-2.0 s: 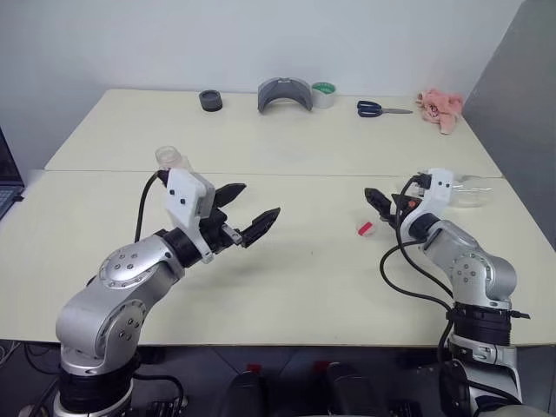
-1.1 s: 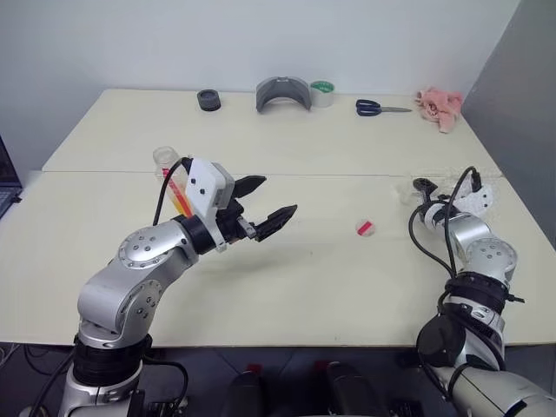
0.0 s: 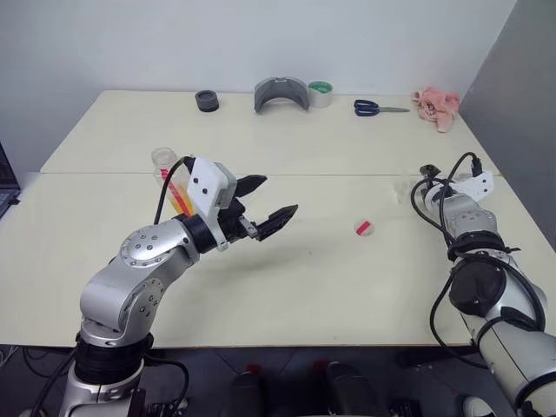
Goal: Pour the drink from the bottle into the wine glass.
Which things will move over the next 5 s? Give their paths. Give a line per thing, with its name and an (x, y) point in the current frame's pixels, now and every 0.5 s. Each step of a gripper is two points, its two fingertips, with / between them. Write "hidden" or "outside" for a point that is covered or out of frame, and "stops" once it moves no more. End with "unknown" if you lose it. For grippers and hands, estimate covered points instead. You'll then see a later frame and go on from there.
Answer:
clear wine glass: (447, 189) (402, 151) (356, 113) (297, 131) (269, 168) (291, 180) (267, 177) (266, 179) (269, 178) (270, 177) (273, 175)
clear bottle with red stripe: (175, 185) (168, 187) (161, 189) (172, 186) (175, 188) (179, 190) (171, 190) (170, 190) (171, 189) (171, 186) (174, 182)
left gripper: (268, 178)/(298, 205) (251, 190)/(283, 214) (235, 202)/(268, 222) (195, 220)/(236, 232) (178, 231)/(224, 239) (181, 228)/(227, 236) (180, 233)/(226, 242) (180, 228)/(226, 237) (170, 226)/(216, 233) (153, 226)/(198, 231) (136, 222)/(182, 224)
right gripper: (422, 168)/(436, 191) (383, 153)/(395, 164) (343, 139)/(354, 136) (293, 155)/(301, 152) (271, 186)/(279, 182) (284, 199)/(291, 195) (261, 196)/(268, 193) (253, 207)/(274, 193) (261, 220)/(286, 194) (281, 232)/(298, 196) (297, 237)/(308, 196)

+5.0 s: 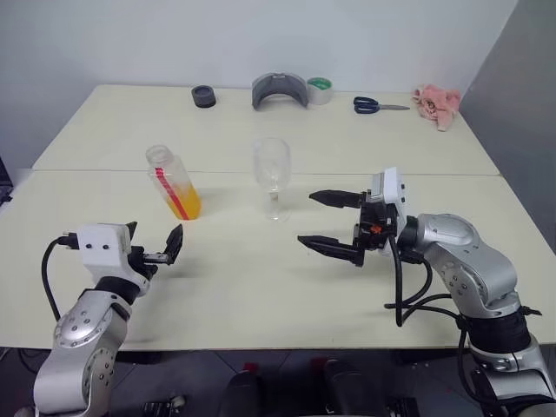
clear wine glass: (273, 175) (277, 175) (282, 175) stops
clear bottle with red stripe: (174, 182) (177, 181) (181, 179) (182, 178) (180, 179) (191, 158) (216, 118) (234, 115) (239, 114) (238, 110) (240, 104)
left gripper: (136, 222)/(182, 224) (145, 203)/(188, 206) (154, 184)/(194, 189) (160, 170)/(198, 175) (162, 169)/(197, 173) (178, 148)/(211, 157) (213, 104)/(238, 125) (242, 96)/(244, 122) (249, 94)/(245, 121) (249, 91)/(244, 118) (252, 86)/(246, 112)
right gripper: (297, 237)/(308, 196) (299, 233)/(313, 195) (301, 229)/(319, 194) (302, 225)/(321, 190) (301, 222)/(321, 188) (302, 202)/(324, 171) (299, 168)/(327, 141) (297, 162)/(325, 136) stops

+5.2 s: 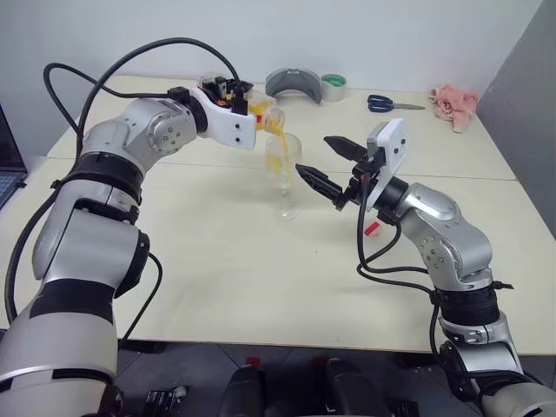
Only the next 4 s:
clear bottle with red stripe: (241, 102) (240, 101) (241, 98) (243, 93) (248, 86) (212, 73) (177, 116) (176, 160) (184, 177)
left gripper: (254, 84)/(246, 110) (253, 83)/(246, 109) (255, 79)/(246, 106) (256, 73)/(249, 101) (257, 61)/(256, 92) (207, 61)/(227, 77) (161, 112)/(195, 114) (159, 153)/(195, 154) (167, 170)/(207, 172)
right gripper: (295, 165)/(323, 139) (295, 165)/(324, 139) (296, 166)/(324, 140) (296, 167)/(324, 140) (297, 168)/(325, 142) (300, 178)/(326, 148) (309, 217)/(328, 180) (313, 236)/(328, 197) (311, 231)/(328, 194)

